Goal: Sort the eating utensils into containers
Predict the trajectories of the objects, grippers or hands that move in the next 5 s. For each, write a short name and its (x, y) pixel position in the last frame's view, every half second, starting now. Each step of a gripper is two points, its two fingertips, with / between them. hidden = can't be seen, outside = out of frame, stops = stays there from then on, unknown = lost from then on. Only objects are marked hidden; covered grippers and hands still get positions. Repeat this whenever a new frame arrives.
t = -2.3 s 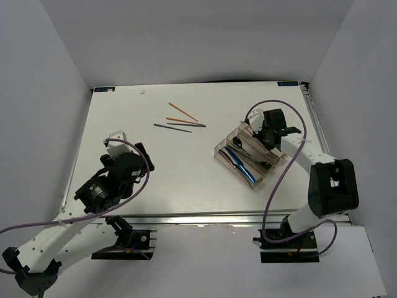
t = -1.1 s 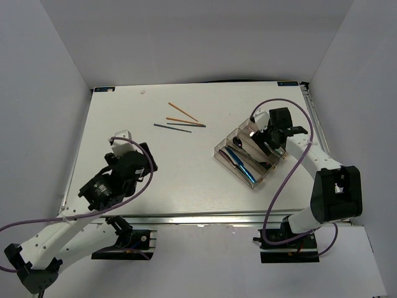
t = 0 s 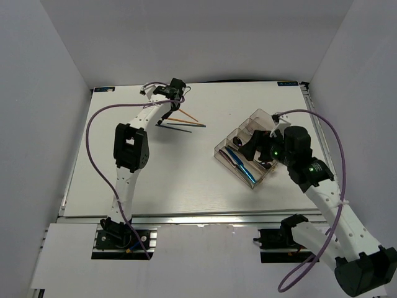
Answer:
dark blue chopstick: (172, 128) (173, 128) (172, 131) (172, 155) (179, 174) (189, 176) (227, 147) (261, 122) hidden (275, 130) (275, 130)
robot's left gripper: (154, 121)/(162, 112) (152, 125)/(159, 118) (155, 126)/(156, 124) (151, 142)/(151, 142) (173, 157)/(173, 157) (185, 153)/(185, 153) (168, 147)/(186, 139) (143, 162)/(164, 159) (143, 161)/(165, 160) (144, 162)/(166, 161) (154, 135)/(173, 127)
robot's right gripper: (239, 149)/(256, 148) (232, 160)/(247, 156) (230, 161)/(246, 157) (227, 164)/(241, 159) (202, 177)/(214, 171) (183, 174)/(195, 171) (195, 153)/(196, 153) (267, 124)/(268, 124) (274, 129)/(275, 129) (271, 129)/(283, 117) (261, 96)/(283, 94)

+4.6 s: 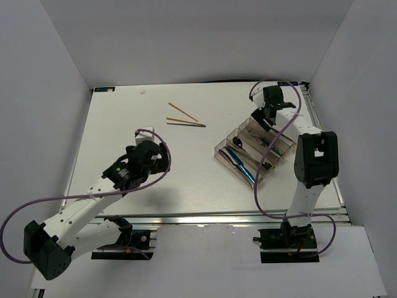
orange chopstick: (184, 121) (184, 121) (184, 121) (184, 121) (184, 121) (183, 125) (183, 127) (183, 130) (187, 126) (204, 150) (214, 158)
dark blue chopstick: (186, 125) (186, 125) (186, 125) (186, 125) (186, 125) (184, 129) (180, 132) (180, 135) (181, 136) hidden hidden
robot's left gripper: (145, 162)/(166, 161) (155, 130)/(172, 121) (169, 119)/(176, 114) (165, 119)/(171, 112) (165, 120)/(170, 115) (167, 119)/(168, 117) (168, 117)/(168, 117) (169, 120)/(170, 119) (176, 110)/(176, 109) (204, 132)/(205, 132) (210, 132)/(210, 131)
robot's right gripper: (270, 126)/(284, 113) (256, 104)/(276, 102) (239, 152)/(253, 153) (239, 159)/(252, 159) (237, 160)/(251, 160) (237, 160)/(250, 159) (237, 162)/(250, 160) (236, 163)/(248, 160) (232, 162)/(243, 159) (214, 148)/(225, 145) (205, 150)/(211, 149)

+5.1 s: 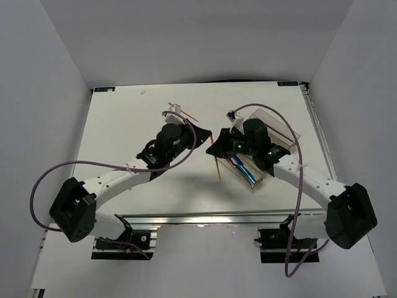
orange chopstick: (216, 158) (246, 121) hidden (277, 130) stops
dark blue chopstick: hidden (181, 136) (181, 136) (181, 136) (181, 136) (181, 136) (181, 136) (181, 136) (181, 134) (191, 129) (257, 110)
robot's left gripper: (210, 132)/(210, 132) (159, 127)/(179, 117) (140, 161)/(162, 158) (139, 160)/(161, 157) (132, 159)/(154, 155) (112, 159)/(135, 150) (119, 158)/(142, 152) stops
robot's right gripper: (207, 150)/(209, 150) (240, 119)/(241, 119) (269, 116)/(270, 115) (272, 125)/(277, 119) (247, 108)/(263, 97) (181, 122)/(194, 113) (186, 143)/(193, 138) (190, 146)/(194, 143) (192, 145)/(192, 145) (193, 128)/(193, 128) (281, 126)/(281, 126)

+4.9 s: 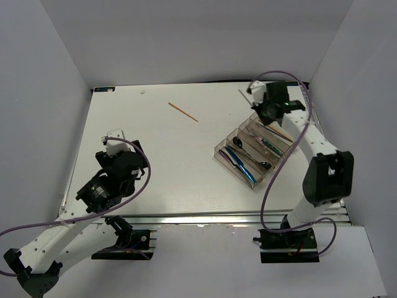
dark blue chopstick: (253, 106) (276, 128) stops
orange chopstick: (183, 112) (183, 112) (183, 112) (183, 112) (183, 112) hidden hidden hidden hidden (173, 163) (180, 164)
robot's left gripper: (117, 158)/(139, 151) (118, 158)/(141, 151) (118, 157)/(140, 151) (126, 156)/(149, 150) (161, 111)/(178, 102) (177, 107)/(192, 98) (174, 111)/(184, 105) (172, 111)/(174, 109) (165, 123)/(165, 123) (170, 155)/(170, 155) (178, 154)/(178, 154)
robot's right gripper: (261, 119)/(261, 119) (292, 129)/(292, 129) (287, 134)/(290, 131) (252, 108)/(271, 97) (223, 165)/(237, 161) (232, 184)/(244, 175) (234, 194)/(244, 184) (233, 196)/(243, 186) (233, 195)/(242, 185) (226, 171)/(239, 165) (203, 171)/(213, 168)

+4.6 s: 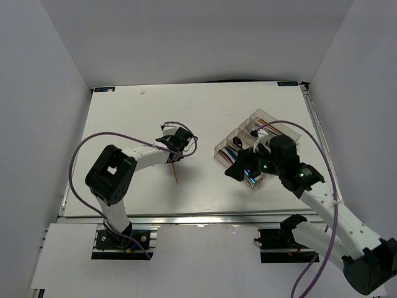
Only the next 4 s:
orange chopstick: (174, 165) (182, 163) (191, 161) (195, 159) hidden hidden (276, 131) stops
robot's left gripper: (171, 156)/(171, 156) (179, 154)/(179, 154) (191, 149)/(191, 149) (172, 145)/(190, 137) (124, 161)/(146, 155) (120, 160)/(141, 154) (119, 160)/(140, 154) (113, 154)/(136, 145) (78, 136)/(100, 121)
robot's right gripper: (225, 172)/(238, 166) (201, 171)/(211, 168) (186, 169)/(197, 169) (198, 158)/(198, 158) (259, 134)/(259, 134) (279, 126)/(279, 126) (274, 133)/(288, 120) (286, 98)/(311, 96) (300, 132)/(327, 135)

